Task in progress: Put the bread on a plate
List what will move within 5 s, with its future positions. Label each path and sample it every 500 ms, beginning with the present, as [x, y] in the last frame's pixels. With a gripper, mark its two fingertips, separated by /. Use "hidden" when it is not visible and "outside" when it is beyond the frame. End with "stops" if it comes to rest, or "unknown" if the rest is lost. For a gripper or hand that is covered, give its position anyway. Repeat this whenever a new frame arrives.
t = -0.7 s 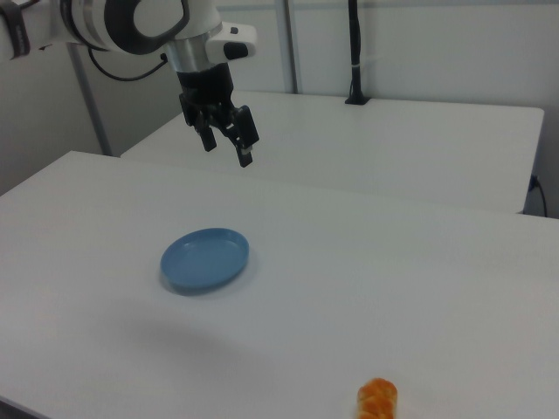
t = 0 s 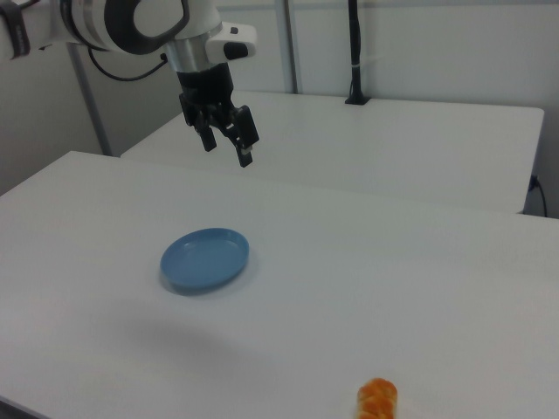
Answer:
orange-topped bread roll: [376, 406] [376, 406] [376, 406] [376, 406] [376, 406] [376, 406] [376, 406] [376, 406] [373, 397] [365, 373] [356, 350]
gripper: [246, 165]/[213, 151] [246, 165]/[213, 151] [246, 165]/[213, 151] [246, 166]/[213, 151] [248, 169]/[214, 156] [286, 223]/[238, 214] [338, 309]/[285, 294] [388, 387]/[330, 372] outside/[350, 406] outside [381, 412]/[372, 409]

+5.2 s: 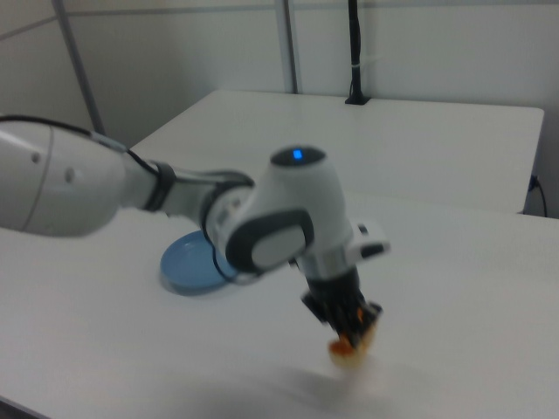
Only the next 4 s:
orange-topped bread roll: [353, 340] [273, 237] [218, 191] [197, 215] [202, 244] [205, 252] stops
gripper: [359, 353]/[351, 351] [271, 218]/[265, 215] [204, 190]/[200, 188] [192, 221]/[189, 219] [199, 250]/[196, 249] [209, 255]/[190, 246] [218, 218]/[194, 207] [232, 169]/[199, 157] [244, 157]/[204, 146]

